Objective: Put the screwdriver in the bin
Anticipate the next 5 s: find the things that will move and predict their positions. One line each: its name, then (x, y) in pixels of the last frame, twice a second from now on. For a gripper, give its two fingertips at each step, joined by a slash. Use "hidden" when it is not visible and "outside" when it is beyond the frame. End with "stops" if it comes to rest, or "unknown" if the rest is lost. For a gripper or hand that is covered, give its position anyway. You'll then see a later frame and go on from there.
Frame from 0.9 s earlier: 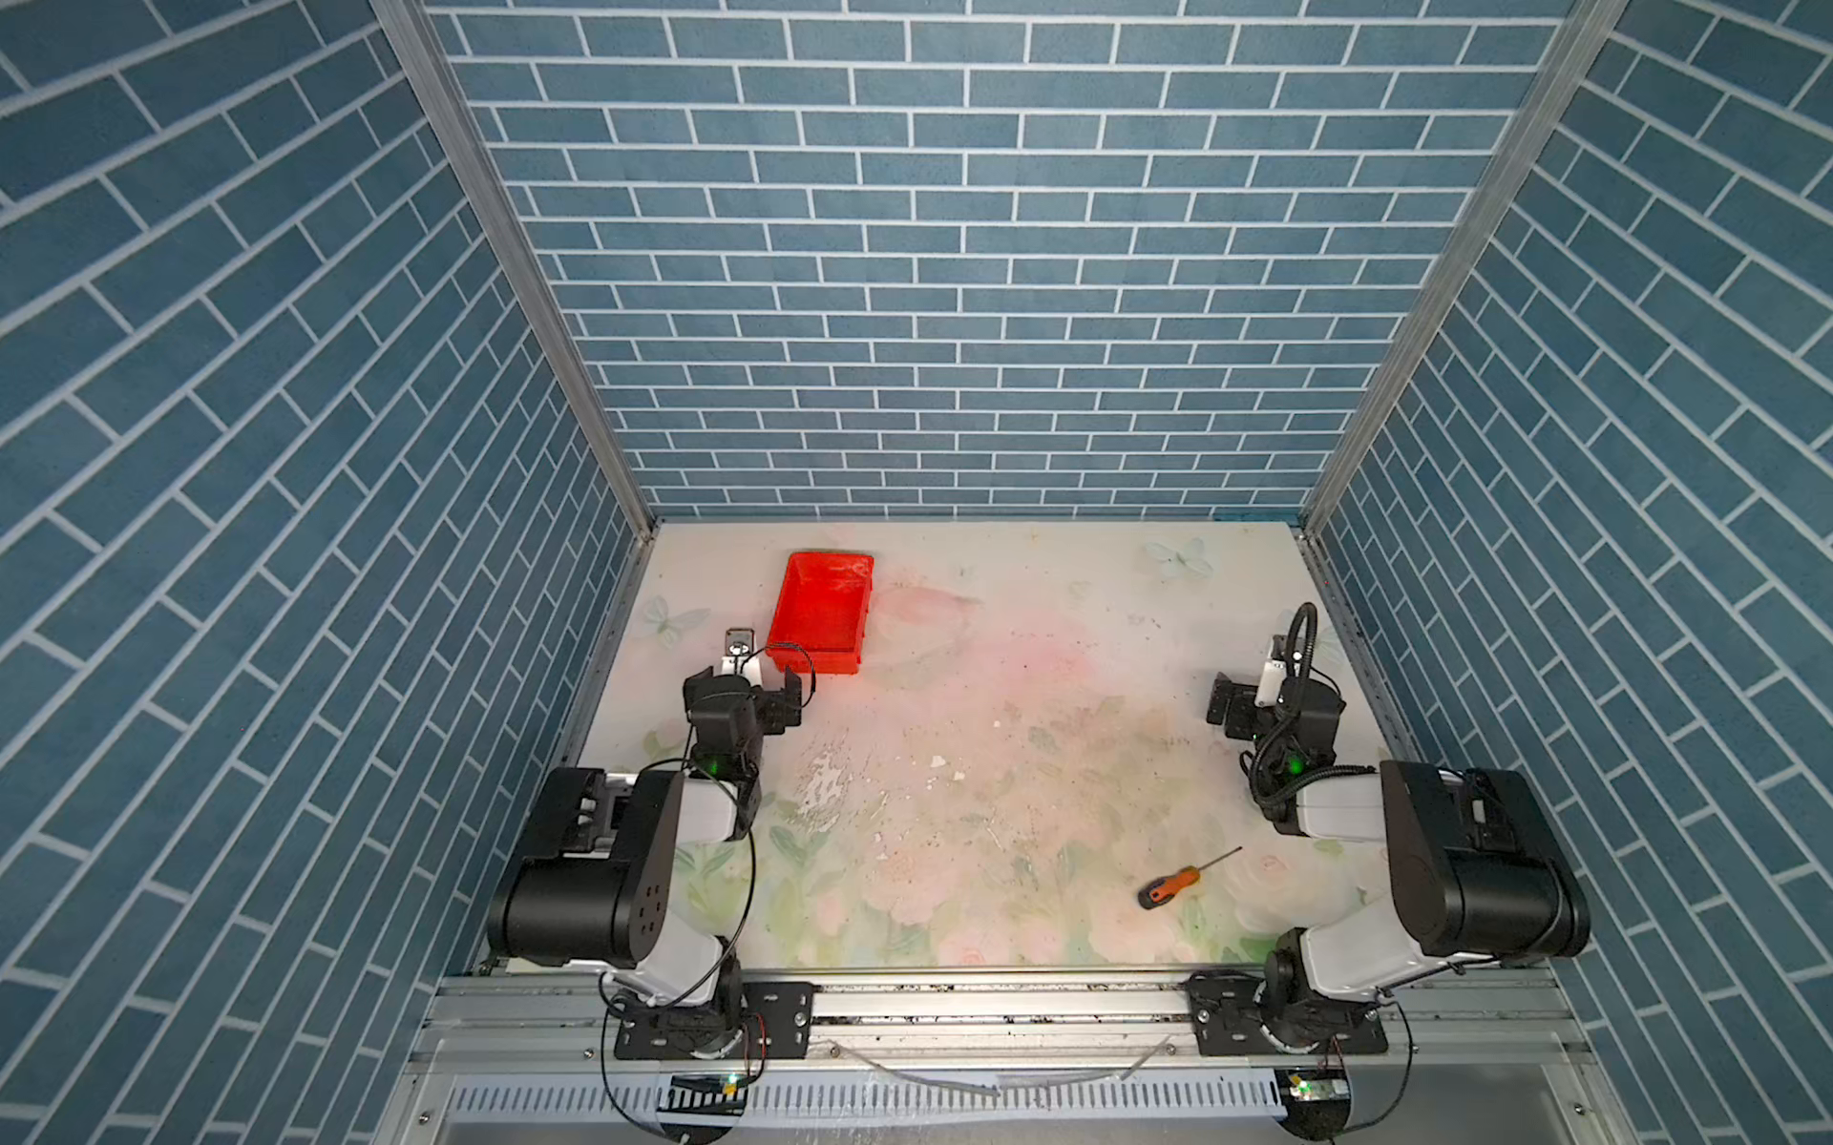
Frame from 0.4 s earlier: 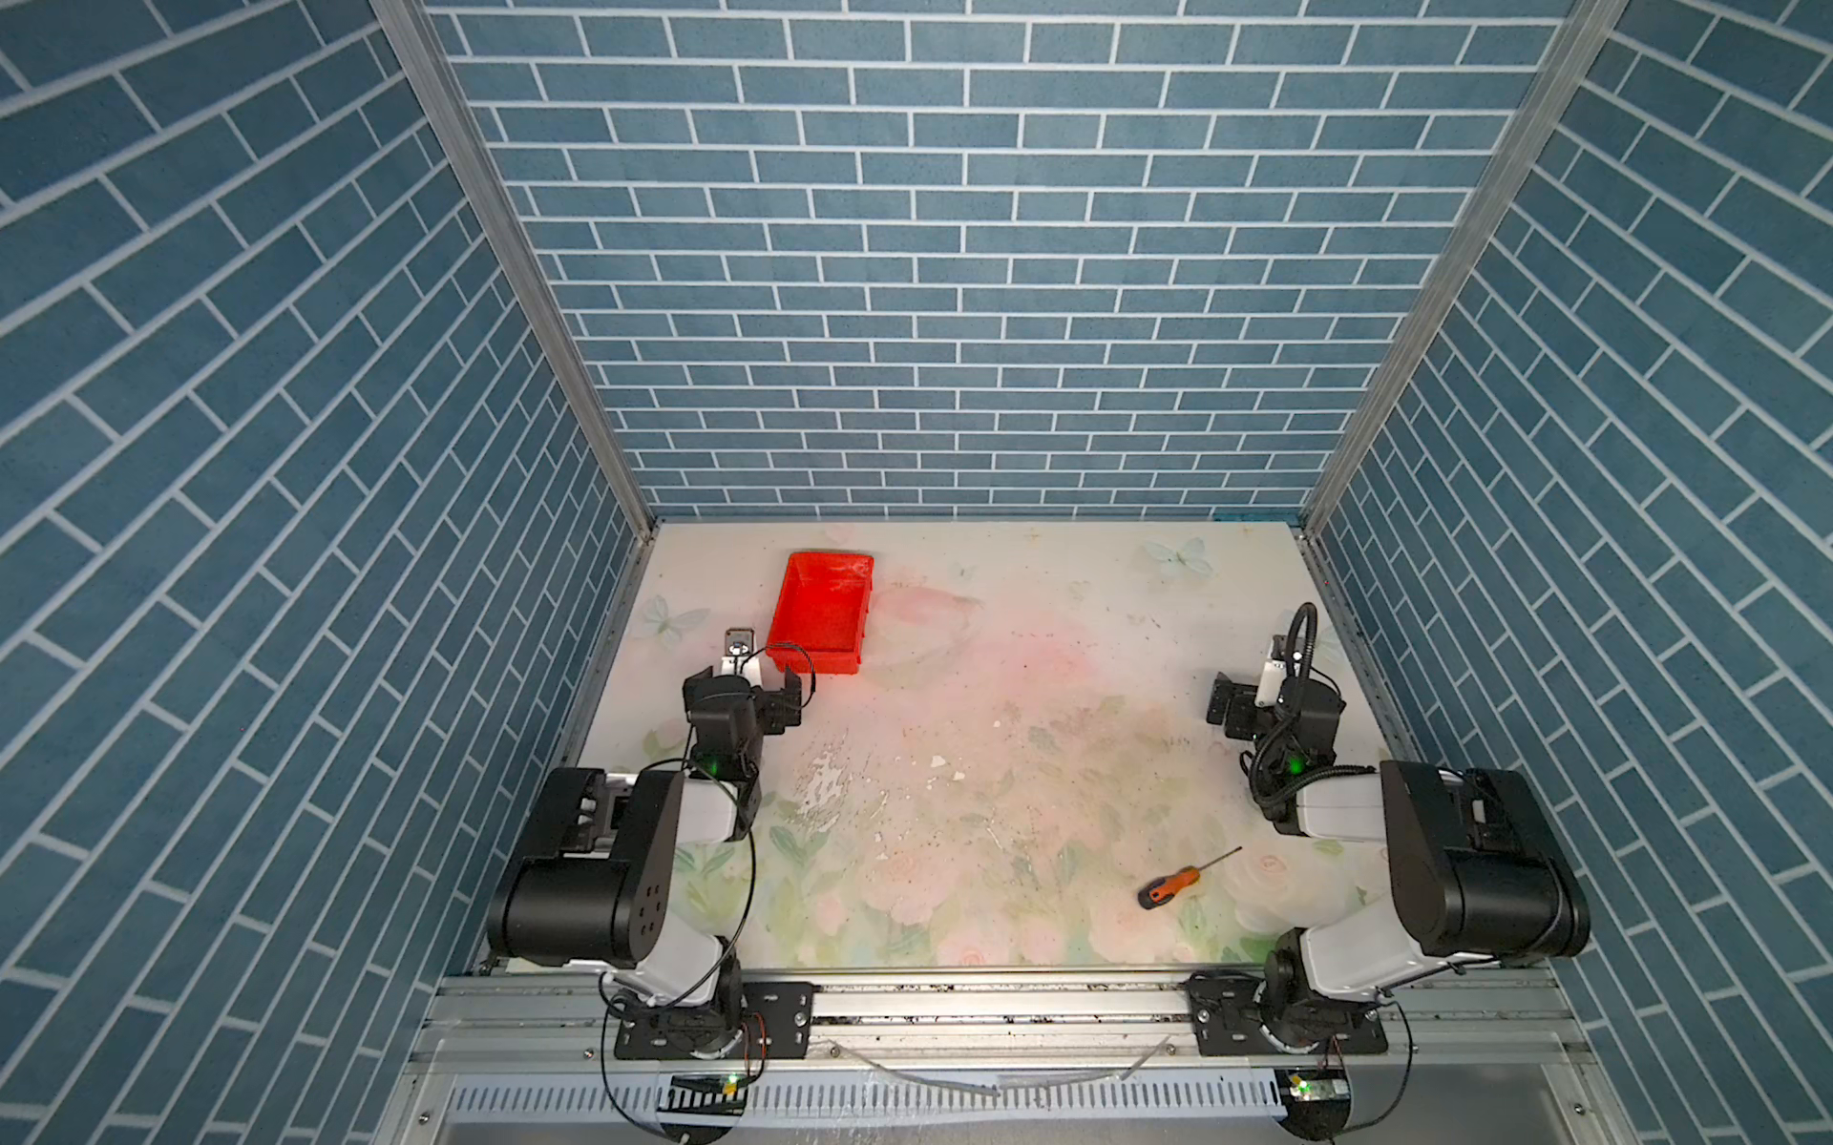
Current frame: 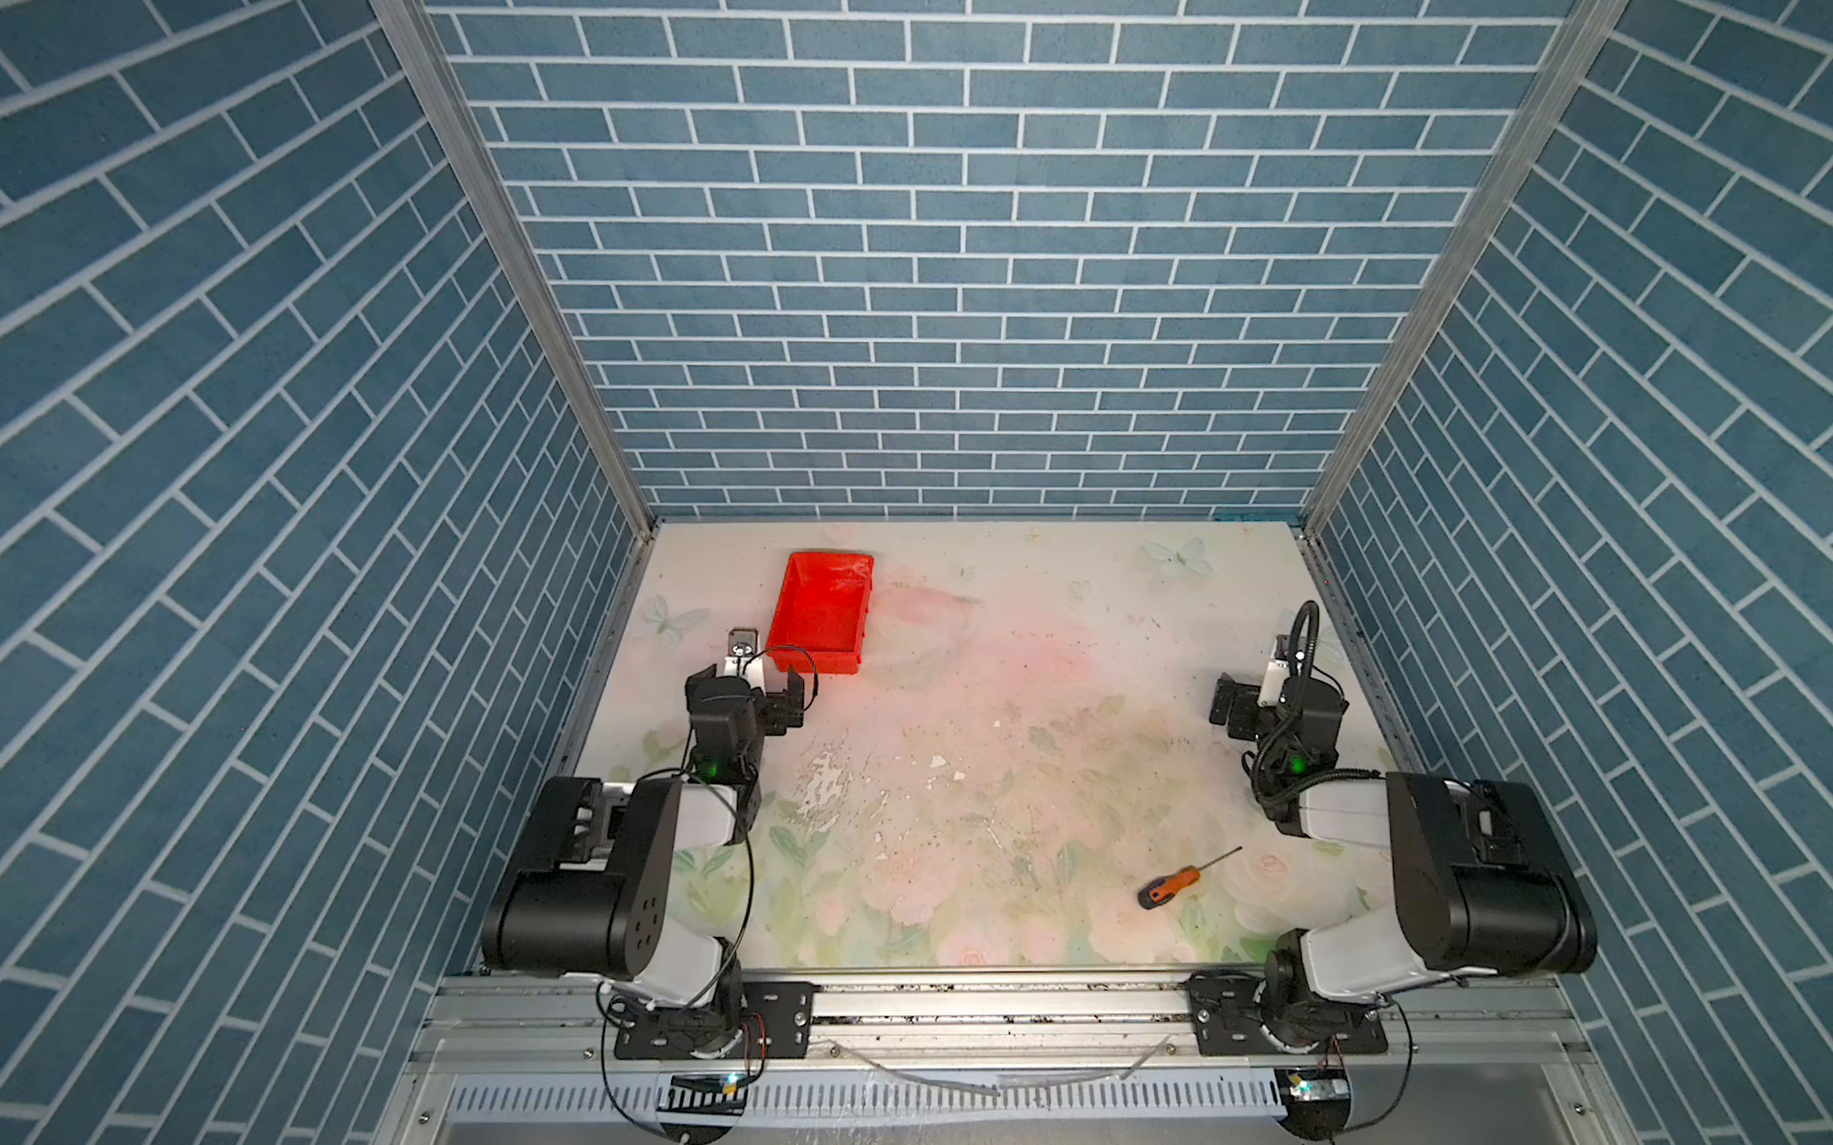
orange and black screwdriver: (1180, 882) (1180, 882) (1180, 882) (1180, 882) (1180, 882) (1183, 889) (1189, 845) (1177, 770) (1148, 737) (1132, 724) (1112, 715)
left gripper: (707, 678)/(793, 678) (788, 630)/(871, 661) (939, 703)/(992, 775) (987, 735)/(1024, 818) (1020, 761)/(1042, 850) (1017, 764)/(1040, 853) (1030, 754)/(1059, 833) (1051, 733)/(1103, 779) (1096, 723)/(1135, 758) (1118, 725)/(1140, 748) (1102, 727)/(1118, 740)
right gripper: (1220, 684)/(1306, 684) (1257, 653)/(1343, 670) (1237, 749)/(1315, 768) (1205, 805)/(1267, 836) (1171, 856)/(1214, 899) (1176, 876)/(1197, 891) (1181, 836)/(1198, 847) (1171, 759)/(1189, 767) (1147, 722)/(1158, 734) (1130, 707)/(1140, 721) (1120, 712)/(1134, 746)

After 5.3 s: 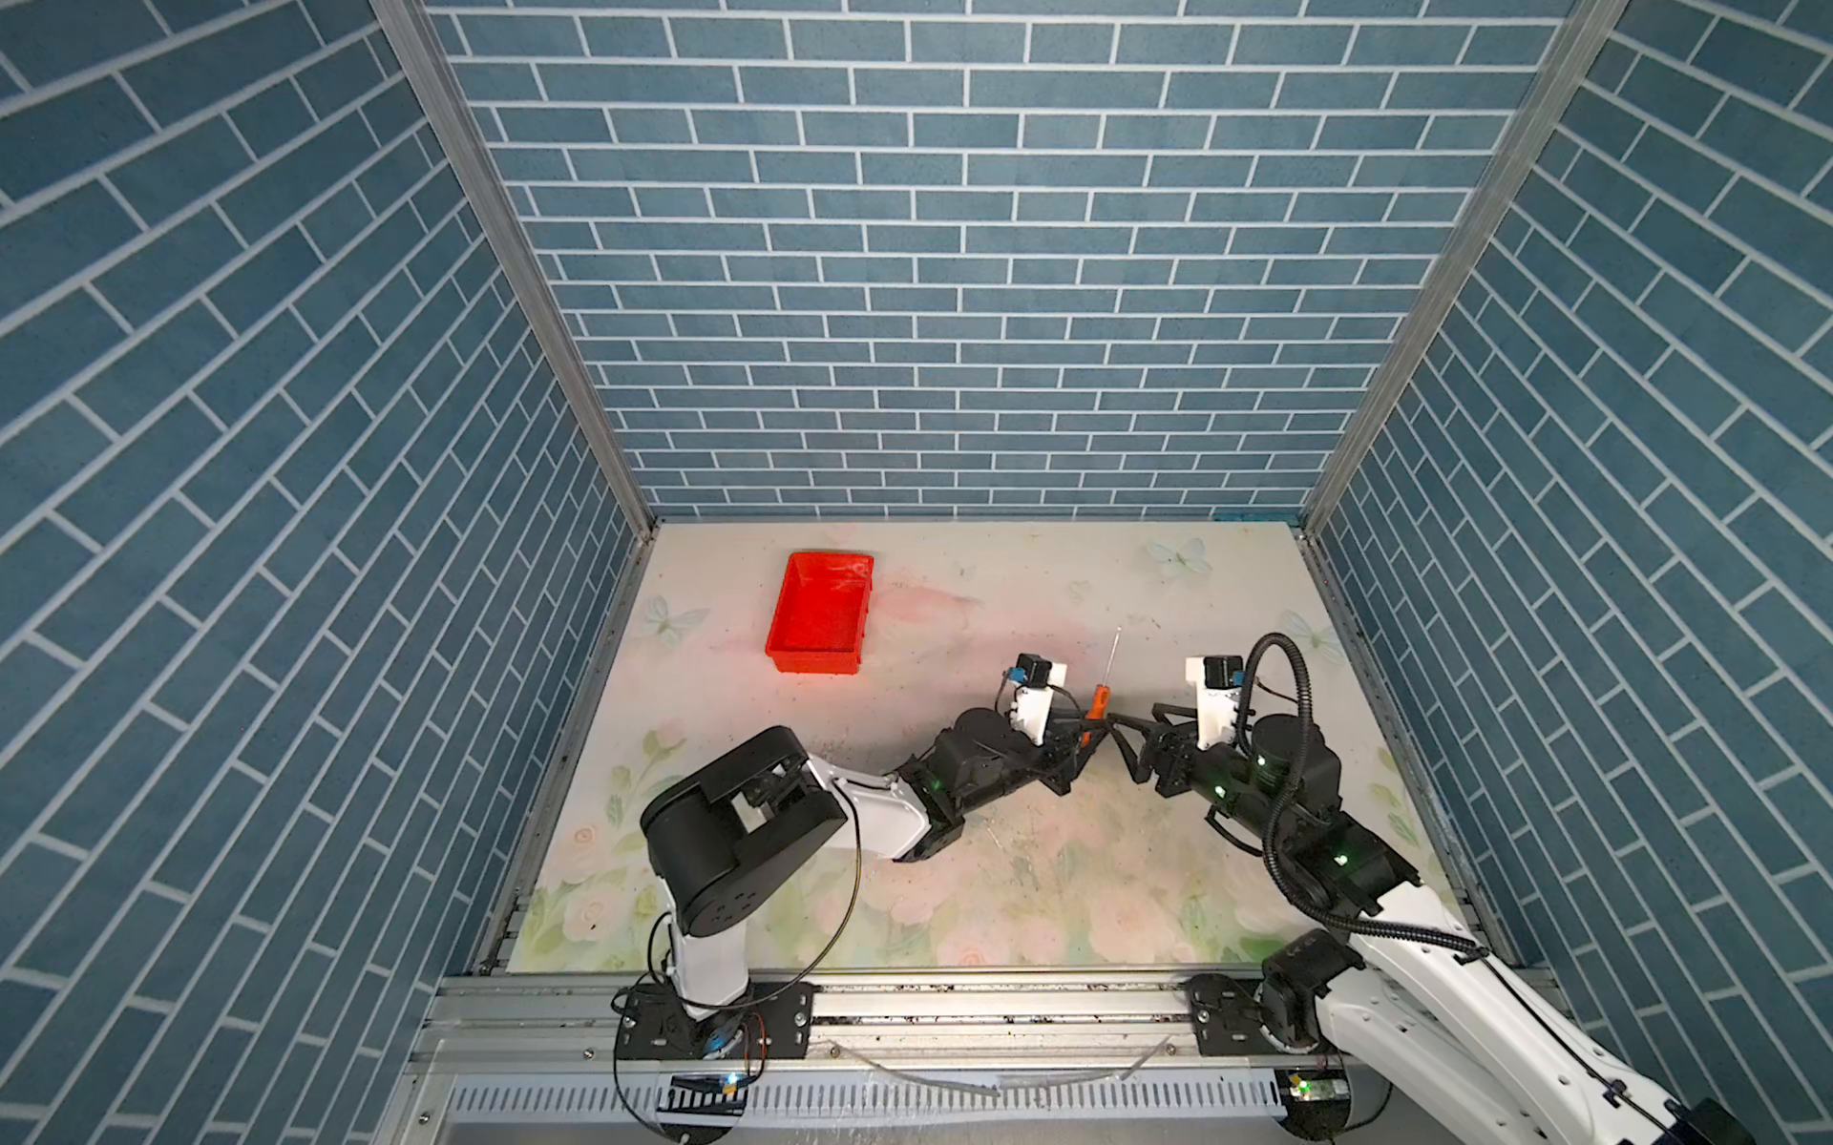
orange and black screwdriver: (1097, 707) (1002, 635) (931, 598) hidden hidden hidden hidden (825, 624) stops
left gripper: (1086, 724)/(1103, 733) (991, 656)/(1014, 658) (899, 619)/(918, 622) (836, 621)/(853, 624) (821, 628)/(838, 631) (815, 633)/(835, 635) (807, 623)/(844, 628) (785, 628)/(844, 634) (742, 670)/(823, 673) (706, 701)/(802, 701) (703, 690)/(793, 690)
right gripper: (1114, 716)/(1131, 767) (1074, 704)/(1108, 761) (1005, 671)/(1047, 724) (936, 656)/(982, 707) (928, 661)/(977, 713) (928, 661)/(977, 713) (929, 661)/(978, 713) (946, 666)/(993, 720) (1033, 664)/(1087, 707) (1134, 665)/(1201, 689) (1184, 685)/(1264, 693)

